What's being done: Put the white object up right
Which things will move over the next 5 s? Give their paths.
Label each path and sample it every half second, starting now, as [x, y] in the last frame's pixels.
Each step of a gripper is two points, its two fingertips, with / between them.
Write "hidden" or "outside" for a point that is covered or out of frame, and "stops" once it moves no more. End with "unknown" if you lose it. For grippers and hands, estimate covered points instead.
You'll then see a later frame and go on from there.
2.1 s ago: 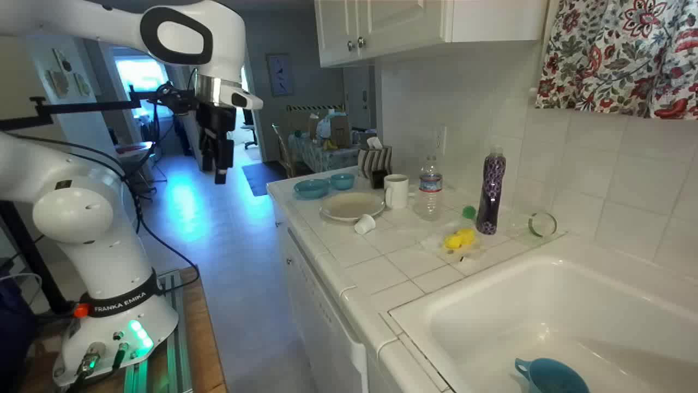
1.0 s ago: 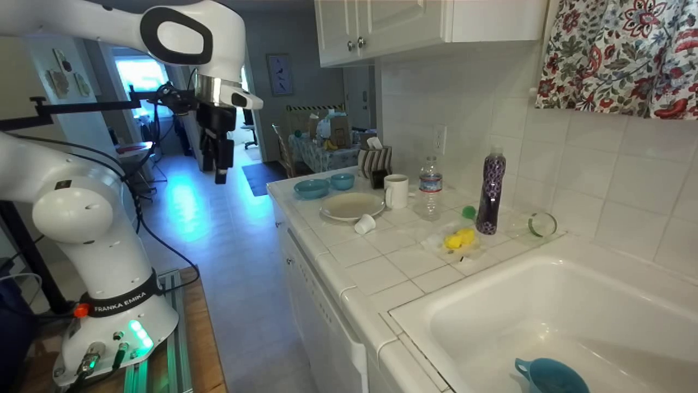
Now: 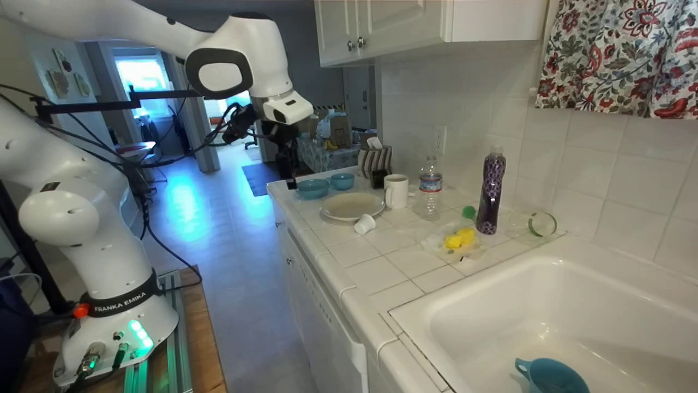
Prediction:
gripper: [295, 189]/[298, 169] [330, 205]/[341, 182] [344, 222]/[364, 200] [328, 230]/[347, 210] [332, 230]/[345, 212] [340, 223]/[345, 209] [340, 217]/[340, 204] [344, 216]/[342, 203] [357, 220]/[342, 210] [366, 226]/[347, 217] [368, 227]/[349, 218]

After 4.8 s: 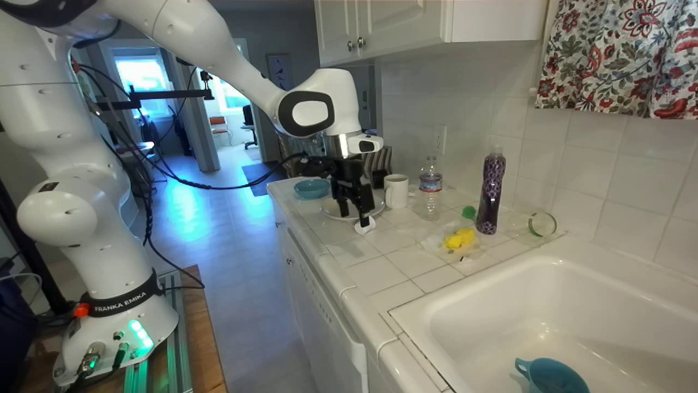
gripper: [366, 226]/[347, 217] [375, 230]/[354, 222] [377, 228]/[354, 223] [375, 228]/[351, 222] [379, 229]/[355, 223] [383, 230]/[359, 225] [388, 231]/[364, 225] [387, 231]/[370, 227] [389, 227]/[378, 225] [392, 230]/[378, 225] [390, 237]/[375, 229]

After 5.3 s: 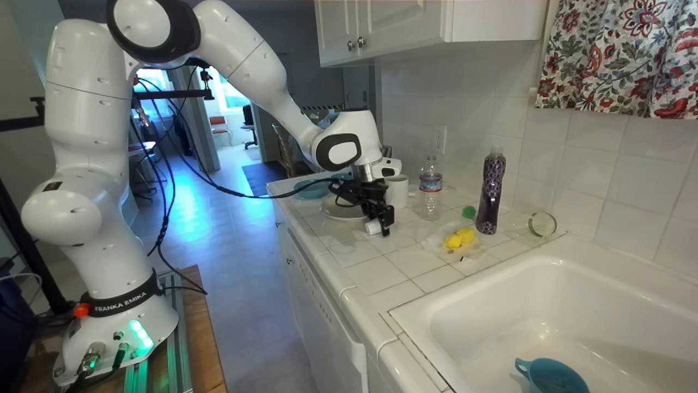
small white cup: [375, 227] [381, 222] [388, 218] [387, 221] [387, 223] [391, 222] [395, 225] [394, 228] [390, 230] stops
gripper: [387, 235]/[377, 229] [393, 230]/[385, 224] [403, 220]/[394, 216] [399, 221]/[390, 218] [399, 222]/[390, 219] [404, 221]/[395, 218] [408, 224]/[399, 221] [409, 225]/[395, 220] [404, 228]/[387, 222] [400, 201]/[384, 194] [375, 214]/[360, 204]

